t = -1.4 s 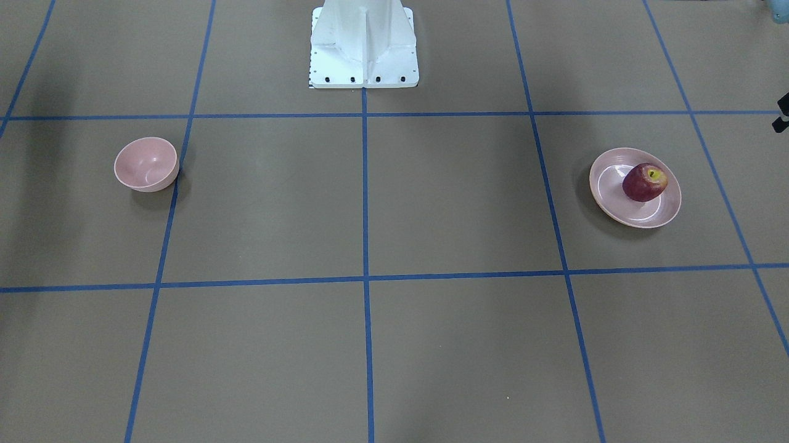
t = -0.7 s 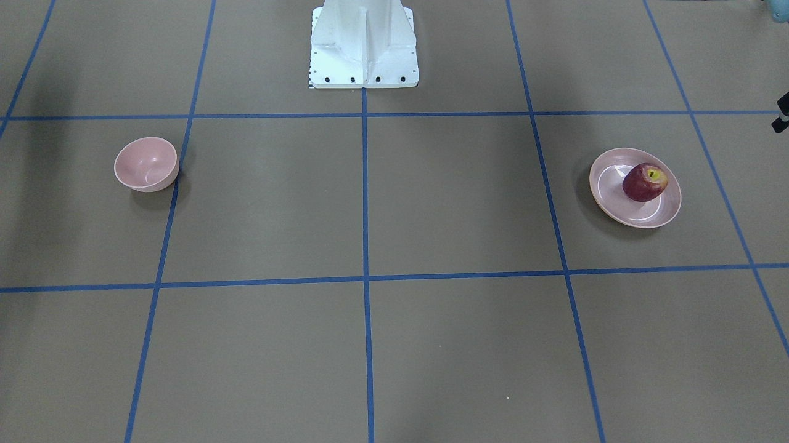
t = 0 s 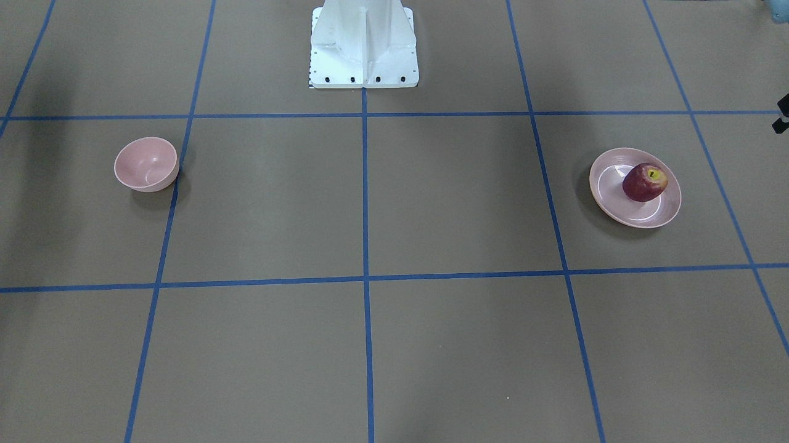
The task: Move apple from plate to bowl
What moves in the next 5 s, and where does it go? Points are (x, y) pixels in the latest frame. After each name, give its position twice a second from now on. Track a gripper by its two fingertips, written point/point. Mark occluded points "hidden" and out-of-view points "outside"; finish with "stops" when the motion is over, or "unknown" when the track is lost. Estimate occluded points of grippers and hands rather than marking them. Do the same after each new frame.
small pink bowl: (145, 164) (145, 164) (145, 164) (145, 164) (145, 164) (145, 164) (161, 163) (179, 163) (239, 196) (306, 236) (374, 276)
robot's right gripper: outside outside (74, 172)/(30, 177) (122, 178)/(78, 183) (137, 172)/(94, 179) (141, 168)/(101, 175) (133, 170)/(127, 171) (152, 169)/(150, 170) (240, 230)/(238, 231) (305, 281)/(303, 281) (341, 279)/(339, 280)

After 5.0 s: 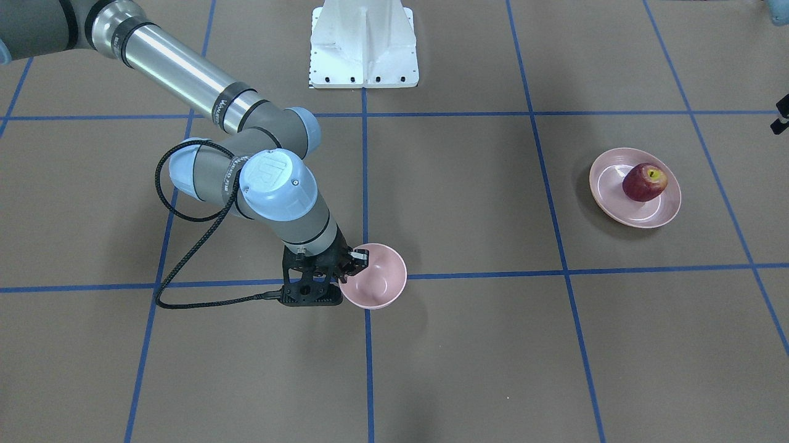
red apple: (645, 182) (645, 182) (645, 182) (645, 182) (645, 182) (645, 182) (645, 182) (645, 182) (645, 182) (632, 182) (604, 183)
robot's left gripper: outside/(776, 131) outside/(776, 132) outside/(756, 140) (717, 161)/(674, 161) (695, 168)/(653, 169) (693, 169)/(651, 169) (693, 169)/(651, 169) (685, 173)/(643, 174) (665, 182)/(626, 182) (665, 185)/(627, 185) (654, 184)/(622, 184)
robot's right gripper: (341, 279)/(339, 280) (344, 276)/(330, 276) (314, 271)/(273, 272) (149, 228)/(104, 228) (52, 176)/(1, 179) (49, 162)/outside (65, 153)/(18, 157) (71, 149)/(25, 153) (76, 152)/(29, 157) (84, 150)/(37, 155) (86, 151)/(38, 156)

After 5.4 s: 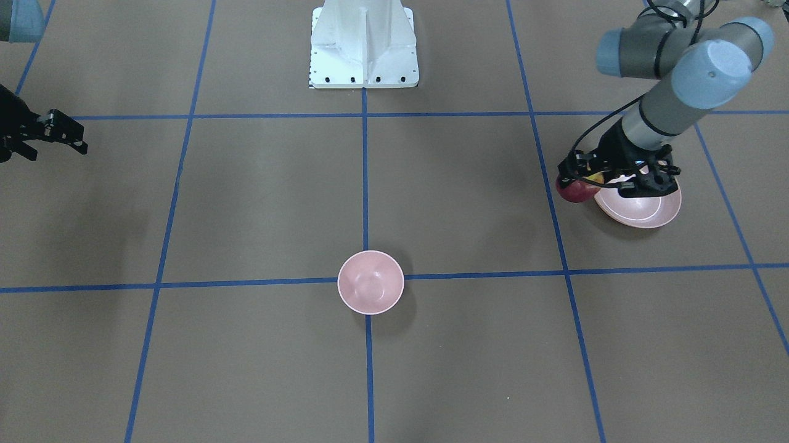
red apple: (579, 183) (447, 211) (381, 239) (365, 267) (365, 277) (367, 282) stops
robot's left gripper: (592, 183)/(558, 184) (463, 196)/(424, 202) (381, 246)/(340, 253) (385, 264)/(344, 271) (388, 277)/(348, 284) (388, 275)/(342, 282) (391, 263)/(343, 269) (522, 212)/(475, 212) (714, 173)/(662, 166) outside/(750, 163) outside/(756, 164)
robot's right gripper: (85, 151)/(37, 157) (91, 150)/(43, 156) (91, 152)/(43, 158) (92, 152)/(44, 158) (94, 152)/(46, 158) (95, 151)/(47, 158) (95, 151)/(47, 158) (91, 154)/(42, 160) (73, 158)/(23, 162) (32, 154)/outside outside

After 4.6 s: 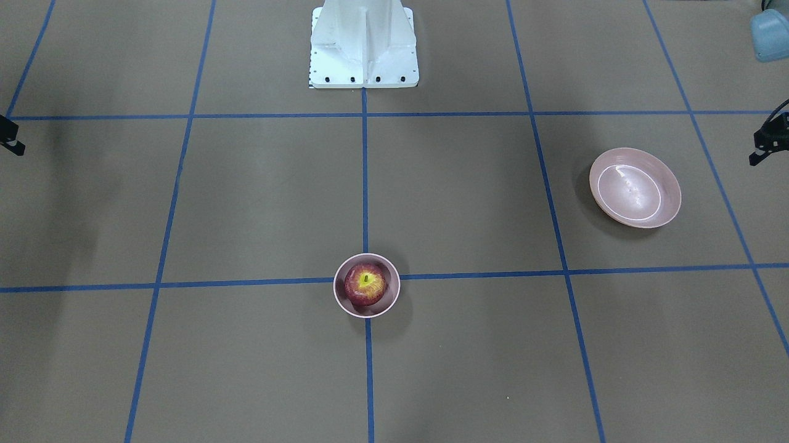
robot's left gripper: outside/(753, 163) outside/(756, 164) outside/(757, 166) outside/(765, 166) outside/(766, 167) outside/(766, 168) outside/(766, 169) outside/(775, 159) outside/(782, 155) stops
robot's right gripper: (23, 153)/outside outside outside outside outside outside outside outside outside outside outside

